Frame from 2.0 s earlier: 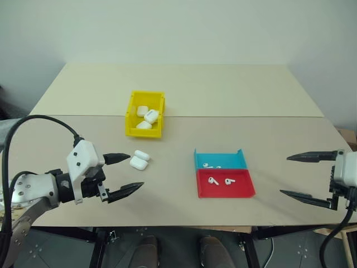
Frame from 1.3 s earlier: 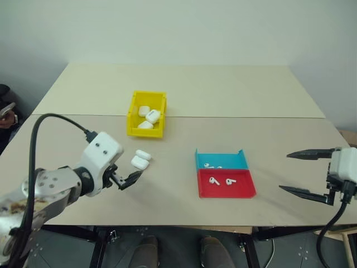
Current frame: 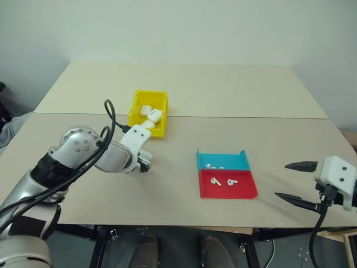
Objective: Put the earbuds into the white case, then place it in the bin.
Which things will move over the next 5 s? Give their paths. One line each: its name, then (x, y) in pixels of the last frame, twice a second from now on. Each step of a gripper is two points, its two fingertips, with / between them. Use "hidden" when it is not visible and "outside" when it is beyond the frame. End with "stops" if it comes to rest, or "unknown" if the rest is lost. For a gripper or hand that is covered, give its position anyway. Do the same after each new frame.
white earbud charging case: (143, 159) (145, 160) (143, 160) (146, 151) (154, 133) (169, 138) (161, 166) (163, 171) stops
left gripper: (132, 157)/(149, 167) (137, 159)/(155, 167) (136, 160)/(152, 168) (137, 151)/(152, 159) (146, 132)/(161, 142) (161, 134)/(180, 148) (156, 160)/(171, 179) (158, 163)/(173, 183) stops
right gripper: (284, 167)/(274, 193) (284, 168)/(273, 194) (285, 169)/(273, 194) (284, 165)/(273, 190) (285, 154)/(273, 180) (257, 153)/(256, 182) (231, 170)/(237, 192) (230, 173)/(234, 190) (228, 175)/(231, 189) (228, 176)/(230, 187) (227, 177)/(229, 186)

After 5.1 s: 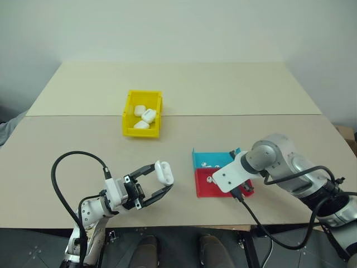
white earbud charging case: (164, 173) (164, 173) (172, 166) (186, 152) (190, 147) (190, 149) (183, 159) (171, 175) (162, 188) stops
white earbud: hidden hidden hidden (220, 116) (201, 127) (194, 138) (187, 152) (173, 168) (163, 182) stops
left gripper: (159, 165)/(173, 184) (159, 165)/(173, 184) (166, 158)/(182, 178) (180, 144)/(199, 168) (183, 141)/(203, 164) (184, 142)/(204, 166) (177, 152)/(195, 175) (166, 167)/(180, 189) (158, 180)/(169, 200) stops
right gripper: (227, 178)/(229, 186) (227, 179)/(228, 185) (227, 149)/(226, 158) (217, 109)/(215, 122) (197, 120)/(195, 134) (193, 125)/(189, 145) (197, 132)/(195, 153) (202, 143)/(202, 158) (205, 154)/(208, 163) (203, 159)/(205, 166) (202, 159)/(204, 166)

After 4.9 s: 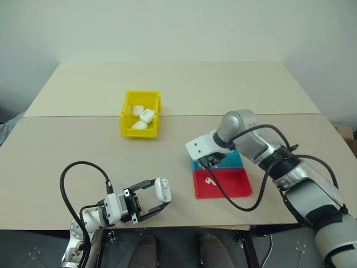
white earbud charging case: (163, 190) (163, 190) (163, 190) (166, 190) (165, 191) (165, 192) (165, 192) (175, 168) (187, 140) (192, 129) (191, 129)
white earbud: (165, 184) (165, 184) (166, 184) (167, 183) (167, 185) (167, 185) (167, 185) (177, 161) (190, 133) (195, 121) (194, 121)
white earbud: hidden hidden (204, 162) hidden hidden hidden hidden hidden (218, 113) (209, 120) (203, 127)
left gripper: (159, 181)/(170, 202) (159, 181)/(170, 202) (160, 181)/(171, 201) (162, 181)/(173, 201) (162, 182)/(172, 203) (161, 183)/(172, 203) (161, 183)/(172, 203) (170, 161)/(184, 181) (181, 135)/(199, 155) (186, 124)/(205, 144) (185, 126)/(204, 146)
right gripper: (202, 160)/(204, 167) (202, 157)/(204, 164) (201, 155)/(203, 163) (200, 158)/(202, 166) (200, 160)/(202, 167) (201, 160)/(202, 166) (201, 160)/(202, 166) (208, 140)/(208, 146) (216, 114)/(214, 121) (209, 111)/(207, 119) (203, 119)/(199, 129)

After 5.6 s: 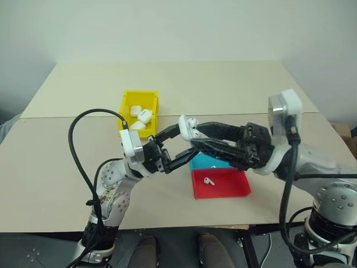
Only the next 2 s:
white earbud charging case: (190, 130) (197, 135) (206, 142) (206, 140) (164, 108)
left gripper: (184, 127)/(202, 147) (191, 131)/(208, 151) (199, 135)/(214, 155) (199, 132)/(213, 152) (157, 106)/(173, 115)
right gripper: (195, 127)/(190, 141) (191, 133)/(188, 143) (187, 139)/(186, 143) (199, 131)/(198, 134) (215, 122)/(214, 124)

